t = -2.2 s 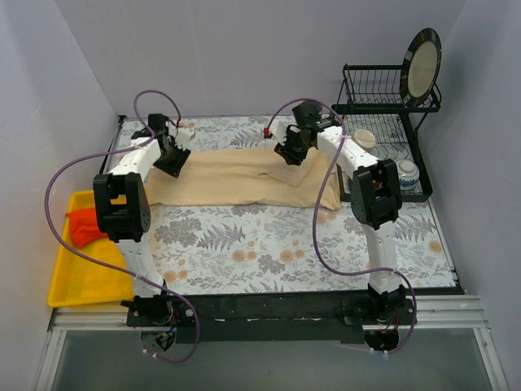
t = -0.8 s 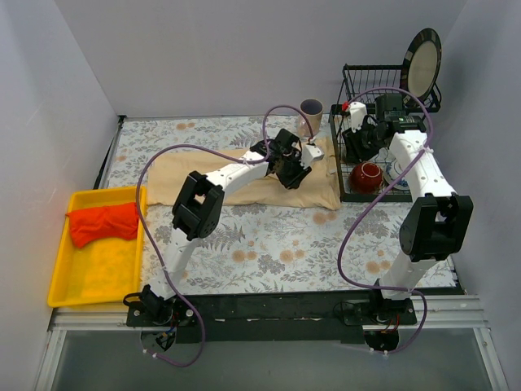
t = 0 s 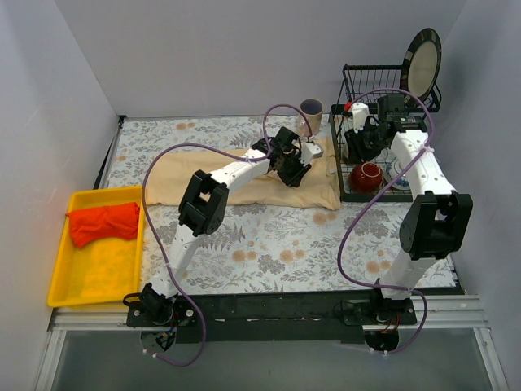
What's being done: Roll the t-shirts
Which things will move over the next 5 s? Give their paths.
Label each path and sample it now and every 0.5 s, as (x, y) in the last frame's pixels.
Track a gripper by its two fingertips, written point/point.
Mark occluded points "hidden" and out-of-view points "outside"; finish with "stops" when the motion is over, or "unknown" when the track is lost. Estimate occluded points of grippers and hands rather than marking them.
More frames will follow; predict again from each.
pale yellow t-shirt: (248, 177) (248, 177) (248, 177) (248, 177) (248, 177) (248, 177) (250, 183) (253, 193) (241, 193) (228, 192) (228, 194)
robot's left gripper: (296, 182)/(299, 185) (295, 183)/(298, 187) (295, 185)/(296, 187) (285, 163)/(286, 164) (251, 138)/(265, 145) (193, 164)/(196, 165) (177, 192)/(180, 193) (190, 237)/(193, 239) (177, 251)/(185, 258) (171, 248)/(179, 254) (172, 251)/(177, 258)
robot's right gripper: (349, 162)/(356, 157) (349, 163)/(355, 159) (348, 162)/(355, 158) (348, 161)/(355, 157) (348, 162)/(355, 158) (322, 178)/(326, 173) (315, 184)/(318, 179) (307, 166)/(311, 161) (286, 173)/(287, 167) (253, 159)/(254, 150) (270, 147)/(272, 138)

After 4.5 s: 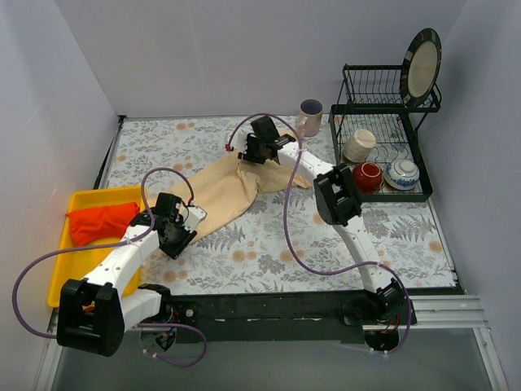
pale yellow t-shirt: (227, 192) (228, 194) (229, 194) (230, 189) (230, 187) (230, 194) (231, 206) (233, 211) stops
robot's left gripper: (171, 248)/(179, 254) (173, 252)/(178, 258) (205, 279)/(206, 283) (213, 254)/(217, 264) (193, 250)/(200, 260) (202, 265)/(202, 267) (233, 290)/(233, 291) (242, 288)/(241, 297) (222, 188)/(233, 194) (209, 210)/(213, 211) (205, 223)/(216, 222)
robot's right gripper: (252, 159)/(253, 150) (271, 146)/(274, 137) (258, 143)/(260, 133) (259, 132)/(266, 117) (281, 120)/(292, 105) (281, 140)/(289, 126) (271, 148)/(273, 133) (255, 138)/(259, 123) (276, 104)/(282, 93) (279, 139)/(281, 135) (271, 131)/(271, 131)

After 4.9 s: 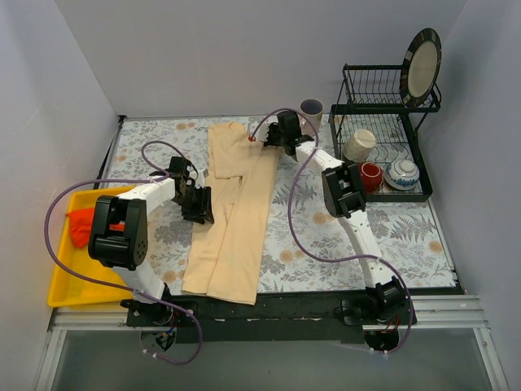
pale yellow t-shirt: (234, 212) (237, 207) (239, 204) (239, 204) (239, 204) (237, 199) (236, 194) stops
robot's left gripper: (204, 223)/(213, 222) (207, 216)/(219, 215) (210, 216)/(216, 215) (223, 188)/(224, 188) (229, 162)/(230, 161) (222, 148)/(224, 148) (202, 153)/(217, 150) (182, 237)/(195, 226) (190, 253)/(200, 245) (200, 258)/(207, 254) (198, 255)/(205, 250)
robot's right gripper: (273, 133)/(273, 131) (269, 126)/(271, 121) (266, 120)/(277, 104) (265, 186)/(267, 183) (264, 188)/(266, 185) (265, 193)/(267, 190) (272, 197)/(277, 188) (289, 235)/(290, 220) (282, 277)/(275, 263) (261, 270)/(255, 260) (262, 279)/(256, 274)

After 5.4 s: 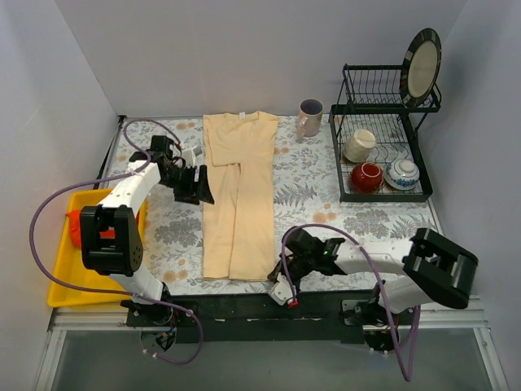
pale yellow t-shirt: (239, 195) (248, 203) (248, 204) (248, 204) (248, 204) (249, 204) (250, 203) (249, 199) (249, 193) stops
robot's left gripper: (200, 205)/(214, 204) (213, 248)/(209, 267) (219, 272)/(213, 290) (225, 274)/(218, 289) (230, 278)/(225, 286) (224, 289)/(223, 291) (225, 278)/(224, 280) (227, 277)/(226, 279) (235, 259)/(235, 261) (234, 247)/(235, 249) (232, 240)/(233, 241)
robot's right gripper: (268, 279)/(268, 279) (288, 285)/(288, 285) (289, 285)/(289, 285) (288, 285)/(288, 285) (288, 285)/(288, 285) (288, 285)/(288, 285) (297, 284)/(297, 284) (295, 268)/(295, 268) (291, 246)/(291, 246) (291, 230)/(291, 230) (289, 229)/(289, 229)

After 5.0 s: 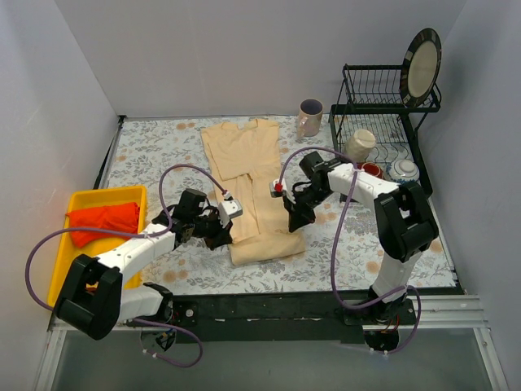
robot's left gripper: (232, 240)/(233, 241) (231, 234)/(232, 236) (227, 212)/(233, 223) (248, 246)/(248, 261) (249, 261)/(247, 275) (249, 261)/(248, 274) (250, 261)/(249, 274) (248, 260)/(248, 273) (242, 252)/(243, 266) (244, 239)/(244, 259) (252, 244)/(252, 264)
robot's right gripper: (289, 229)/(289, 229) (286, 221)/(286, 221) (285, 205)/(286, 196) (299, 237)/(297, 227) (298, 238)/(296, 227) (301, 261)/(297, 248) (295, 260)/(288, 246) (290, 252)/(285, 242) (285, 242)/(285, 242) (289, 238)/(289, 238) (289, 231)/(289, 231)

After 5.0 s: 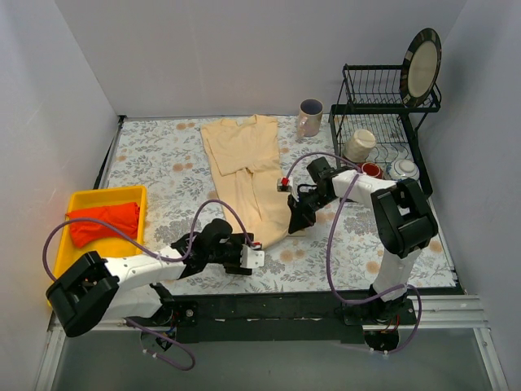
robot's left gripper: (252, 244)/(251, 264) (249, 246)/(249, 248) (251, 252)/(251, 254) (248, 250)/(248, 253) (244, 250)/(244, 253) (240, 250)/(240, 252) (233, 244)/(234, 246) (228, 236)/(229, 238) (224, 225)/(225, 227) (227, 203)/(231, 217) (244, 228)/(244, 247)
robot's right gripper: (289, 231)/(289, 231) (290, 231)/(290, 227) (291, 245)/(290, 218) (289, 256)/(284, 229) (286, 255)/(282, 232) (278, 239)/(277, 237) (282, 241)/(281, 240) (278, 235)/(278, 235) (278, 227)/(278, 226) stops

